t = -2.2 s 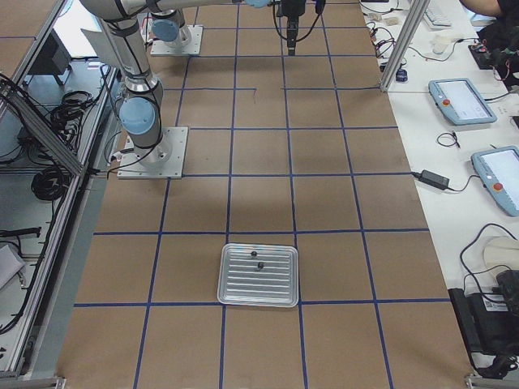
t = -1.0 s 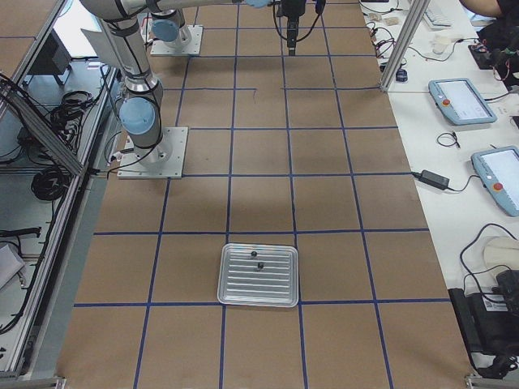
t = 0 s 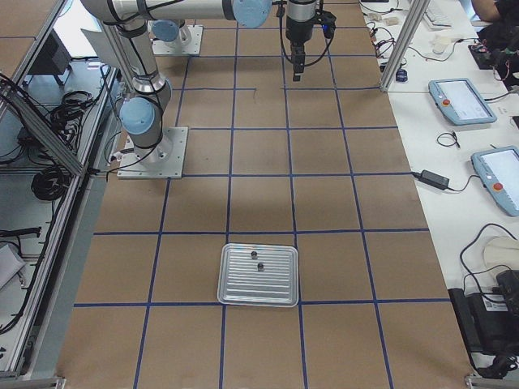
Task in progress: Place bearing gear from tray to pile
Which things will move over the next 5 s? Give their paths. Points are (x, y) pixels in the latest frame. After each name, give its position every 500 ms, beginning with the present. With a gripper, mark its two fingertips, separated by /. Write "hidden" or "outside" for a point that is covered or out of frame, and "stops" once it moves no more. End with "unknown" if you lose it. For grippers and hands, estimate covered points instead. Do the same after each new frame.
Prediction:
robot's right gripper: (295, 63)/(297, 80) (289, 112)/(298, 132) (278, 180)/(294, 204) (261, 234)/(277, 256) (253, 254)/(267, 273) (254, 257)/(266, 275) (258, 261)/(268, 276) (258, 262)/(267, 275) (260, 264)/(265, 273) (260, 264)/(263, 270) (266, 229)/(268, 235)

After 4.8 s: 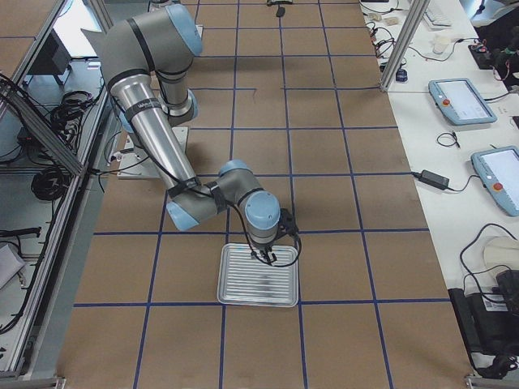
small dark bearing gear: hidden hidden (279, 96) (280, 91) (281, 80) (282, 71) (281, 85) (281, 89) hidden hidden hidden
robot's left gripper: outside outside outside outside outside outside outside outside/(283, 9) (284, 40)/(286, 51) (285, 68)/(283, 80) (283, 82)/(278, 94)
robot's right gripper: (262, 249)/(265, 255) (273, 186)/(275, 192) (279, 115)/(280, 120) (279, 76)/(278, 80) (280, 68)/(279, 71) (284, 69)/(283, 72) (288, 62)/(284, 74) (291, 66)/(289, 80) (286, 86)/(289, 101) (277, 127)/(289, 145) (249, 197)/(265, 216)

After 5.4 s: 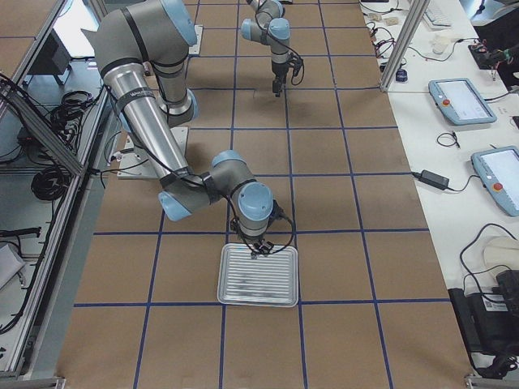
small dark bearing gear: (254, 254) hidden hidden hidden hidden hidden hidden hidden (277, 110) (276, 97) (275, 84)
robot's left gripper: (284, 82)/(278, 94) (285, 82)/(280, 92) (286, 83)/(285, 85) (292, 59)/(292, 60) (294, 17)/(294, 19) (276, 5)/(276, 6) (268, 9)/(269, 11) (270, 4)/(271, 10) outside/(277, 2) outside/(286, 5) (284, 3)/(288, 11)
robot's right gripper: (242, 235)/(260, 250) (241, 247)/(259, 259) (246, 246)/(264, 257) (249, 249)/(265, 259) (249, 250)/(261, 257) (252, 252)/(258, 256) (263, 228)/(269, 232) (274, 167)/(280, 170) (275, 106)/(279, 110) (276, 79)/(278, 83) (274, 75)/(275, 79)

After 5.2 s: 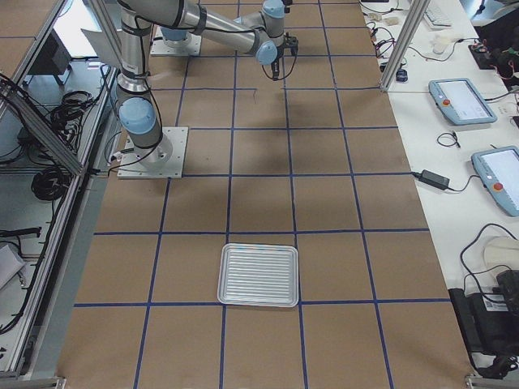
robot's left gripper: (283, 6)/(287, 14) (280, 14)/(284, 21) (276, 30)/(281, 37) (273, 54)/(278, 65) (278, 73)/(283, 85) (278, 82)/(283, 93) (276, 85)/(279, 93) (276, 86)/(278, 93) (278, 86)/(280, 90) (286, 58)/(286, 62) (284, 13)/(284, 16)
robot's right gripper: (276, 78)/(276, 81) (278, 72)/(279, 83) (280, 65)/(281, 80) (281, 39)/(282, 54) (281, 34)/(285, 49) (287, 42)/(289, 56) (292, 45)/(293, 60) (289, 49)/(292, 64) (286, 48)/(289, 64) stops

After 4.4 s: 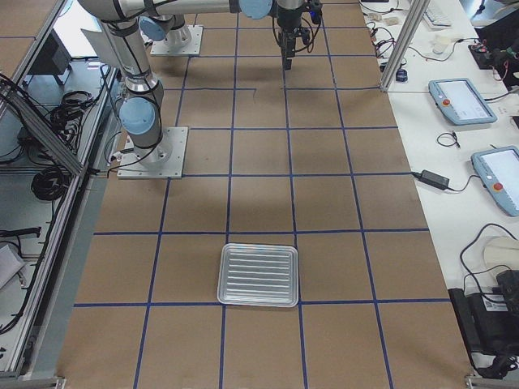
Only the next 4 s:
robot's left gripper: (284, 67)/(285, 71) (286, 19)/(286, 23) outside/(273, 2) (268, 3)/(267, 5) (267, 10)/(267, 12) (267, 11)/(267, 14) (270, 3)/(269, 11) outside outside

